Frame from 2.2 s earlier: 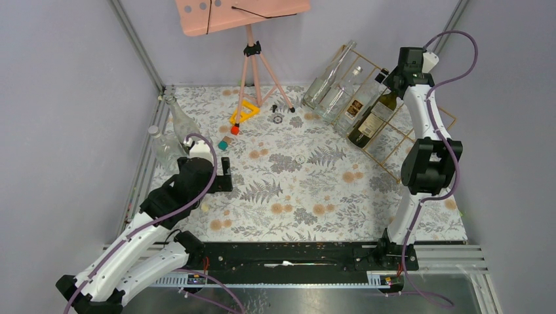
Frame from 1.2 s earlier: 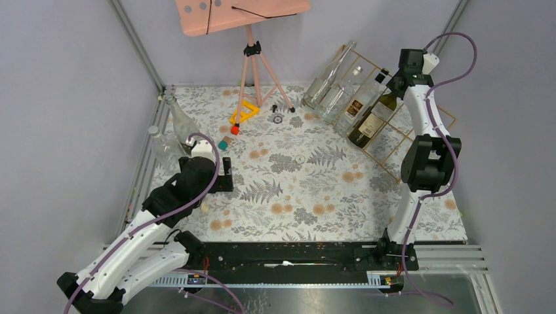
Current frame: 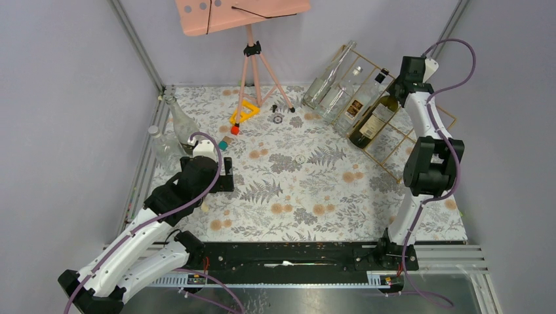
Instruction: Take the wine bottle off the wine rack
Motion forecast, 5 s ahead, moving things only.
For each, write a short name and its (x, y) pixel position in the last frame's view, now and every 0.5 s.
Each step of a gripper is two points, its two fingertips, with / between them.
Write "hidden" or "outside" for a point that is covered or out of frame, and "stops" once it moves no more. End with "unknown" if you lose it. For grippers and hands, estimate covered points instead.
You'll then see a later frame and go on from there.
dark green wine bottle: (376, 120) (379, 113) (354, 133) (328, 154) (303, 174) (287, 187) stops
robot's left gripper: (203, 175)/(231, 176) (203, 175)/(231, 176) (203, 175)/(231, 176) (202, 174)/(230, 175) (201, 173)/(229, 173) (201, 173)/(229, 173) (202, 174)/(230, 173) (202, 173)/(230, 173) (215, 163)/(241, 167) (254, 172)/(276, 187) (273, 165)/(295, 180)
robot's right gripper: (394, 91)/(401, 96) (390, 87)/(398, 91) (373, 80)/(383, 82) (338, 111)/(348, 111) (294, 152)/(302, 148) (277, 172)/(285, 166) (276, 172)/(289, 163) (273, 164)/(292, 153) (291, 130)/(312, 128) (331, 159)/(347, 166) (333, 171)/(349, 177)

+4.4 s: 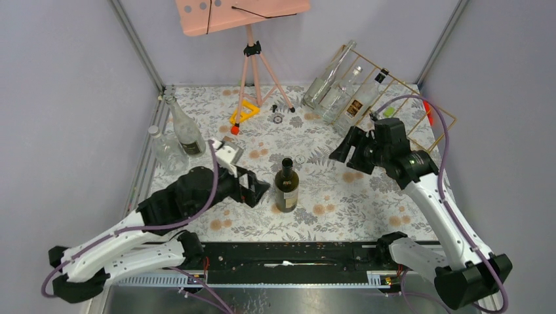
dark green wine bottle: (287, 187) (287, 187) (287, 187) (285, 187) (246, 172) (216, 156) (210, 146) (199, 148) (190, 151) stops
robot's left gripper: (247, 170)/(270, 184) (272, 167)/(294, 183) (281, 159)/(300, 171) (288, 160)/(296, 165) (245, 146)/(253, 148) (189, 130)/(198, 128) (192, 117)/(200, 115) (179, 120)/(187, 117) (169, 123)/(177, 120) (165, 125)/(179, 119) (160, 120)/(181, 111)
robot's right gripper: (330, 156)/(347, 163) (333, 171)/(349, 177) (334, 174)/(350, 180) (334, 174)/(350, 180) (334, 175)/(350, 180) (334, 178)/(350, 183) (333, 181)/(350, 186) stops

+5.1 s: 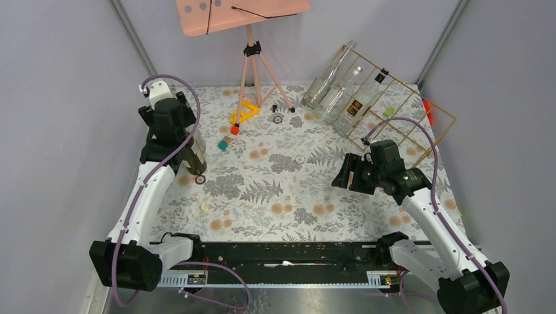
clear black-capped bottle with gold label: (360, 104) (360, 104) (360, 104) (360, 104) (360, 104) (360, 104) (360, 104) (360, 105) (354, 106) (338, 110) (323, 146)
robot's left gripper: (159, 119)/(181, 110) (172, 116)/(197, 109) (217, 157)/(239, 160) (214, 170)/(236, 175) stops
robot's right gripper: (333, 183)/(349, 187) (338, 169)/(355, 174) (343, 127)/(362, 135) (354, 85)/(370, 94) (369, 76)/(384, 84) (373, 77)/(386, 85) (374, 78)/(382, 82) (374, 78)/(380, 82) (366, 79)/(373, 82) (344, 79)/(353, 80) (314, 113)/(323, 111)

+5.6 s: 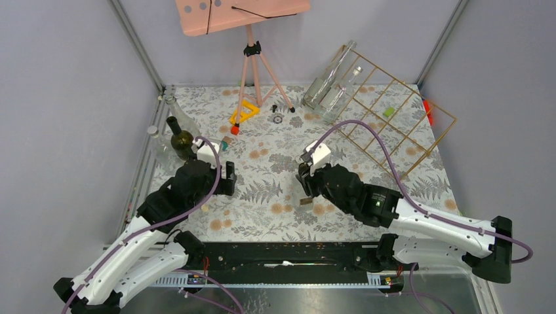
clear black-capped bottle with gold label: (306, 186) (303, 188) (303, 188) (303, 188) (303, 188) (303, 188) (299, 185) (274, 177) (231, 151) (214, 141) (207, 140)
robot's left gripper: (213, 171)/(236, 176) (222, 171)/(245, 177) (233, 165)/(255, 175) (265, 169)/(282, 189) (290, 163)/(305, 186) (302, 157)/(315, 176) (311, 162)/(315, 169) (269, 149)/(276, 153) (222, 123)/(230, 124) (205, 113)/(213, 113) (193, 112)/(208, 111)
robot's right gripper: (297, 174)/(304, 168) (298, 177)/(309, 169) (296, 164)/(316, 153) (323, 139)/(343, 140) (337, 174)/(355, 176) (339, 180)/(357, 181) (339, 181)/(358, 182) (338, 184)/(356, 185) stops

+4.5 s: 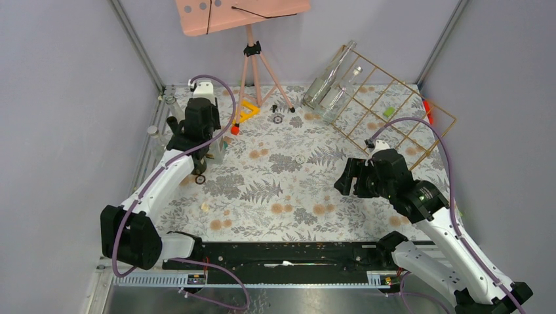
clear round silver-capped bottle: (338, 96) (338, 96) (338, 96) (338, 96) (338, 96) (338, 96) (338, 96) (338, 96) (338, 96) (331, 95) (321, 105)
robot's left gripper: (204, 114)/(212, 113) (192, 112)/(208, 110) (186, 105)/(208, 101) (190, 89)/(214, 86) (233, 152)/(253, 159) (226, 170)/(246, 178) (225, 175)/(244, 181) stops
robot's right gripper: (335, 184)/(354, 185) (335, 185)/(353, 186) (334, 185)/(353, 186) (336, 179)/(355, 181) (337, 130)/(359, 134) (341, 76)/(358, 86) (347, 67)/(360, 76) (351, 71)/(362, 80) (347, 76)/(353, 81) (343, 75)/(350, 79) (318, 74)/(328, 75)

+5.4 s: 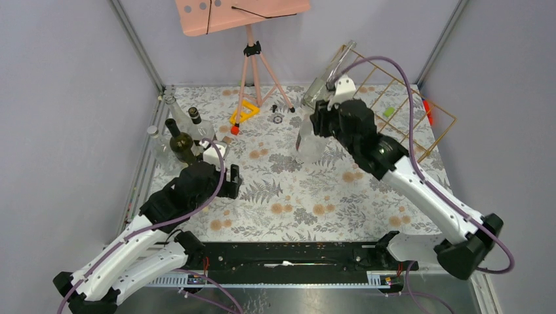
clear round silver-capped bottle: (312, 140) (296, 200) (292, 200) (292, 200) (292, 200) (292, 200) (292, 200) (291, 199) (284, 194) (238, 172) (211, 164)
robot's left gripper: (221, 173)/(241, 179) (218, 175)/(238, 180) (221, 176)/(241, 182) (228, 174)/(247, 181) (239, 170)/(256, 180) (272, 176)/(286, 191) (288, 180)/(304, 195) (290, 175)/(303, 184) (287, 173)/(295, 179) (229, 150)/(238, 152) (201, 141)/(210, 140)
robot's right gripper: (311, 115)/(321, 113) (288, 185)/(295, 178) (283, 188)/(292, 178) (282, 185)/(297, 169) (300, 138)/(320, 138) (327, 168)/(343, 174) (330, 178)/(347, 182) (331, 179)/(348, 184) stops

